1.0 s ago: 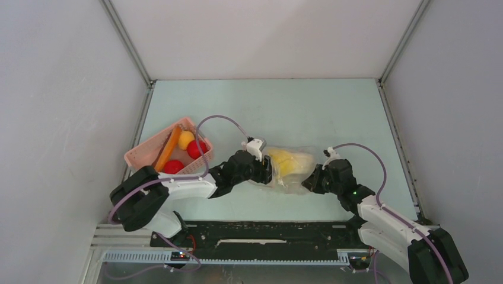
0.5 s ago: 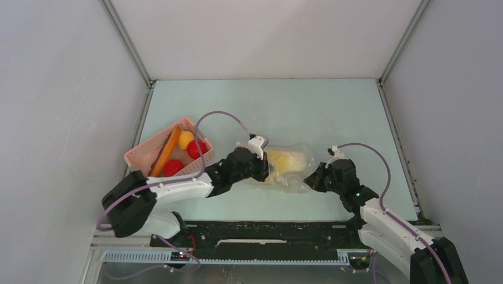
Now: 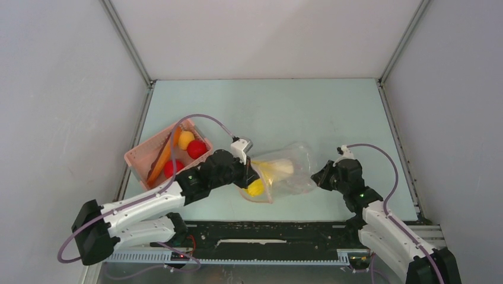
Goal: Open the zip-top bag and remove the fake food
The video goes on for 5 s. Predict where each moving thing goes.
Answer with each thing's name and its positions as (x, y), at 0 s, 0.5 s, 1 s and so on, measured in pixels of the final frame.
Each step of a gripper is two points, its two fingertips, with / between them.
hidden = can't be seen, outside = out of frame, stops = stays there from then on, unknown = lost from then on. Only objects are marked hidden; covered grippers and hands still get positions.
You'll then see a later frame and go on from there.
clear zip-top bag: (281, 172) (279, 173) (281, 171) (284, 168) (288, 167) stops
yellow and white fake cabbage: (269, 174) (260, 186) (258, 190) (234, 192) (196, 168) (173, 157) (162, 166) (158, 167) (152, 170) (149, 172) (149, 172)
robot's left gripper: (259, 176)/(259, 176) (246, 186)/(246, 186) (246, 196)/(246, 196) (219, 184)/(219, 184) (195, 166)/(195, 166) (155, 156)/(155, 156) (151, 152)/(151, 152) (158, 145)/(158, 145) (149, 159)/(155, 150) (143, 163)/(159, 145) (119, 179)/(143, 164)
robot's right gripper: (313, 176)/(313, 176) (315, 175)/(315, 175) (317, 174)/(317, 174) (327, 170)/(327, 170) (333, 172)/(333, 172) (333, 165)/(346, 174) (333, 160)/(351, 170) (333, 162)/(351, 171) (331, 164)/(349, 173) (337, 160)/(357, 167) (357, 166)/(382, 170)

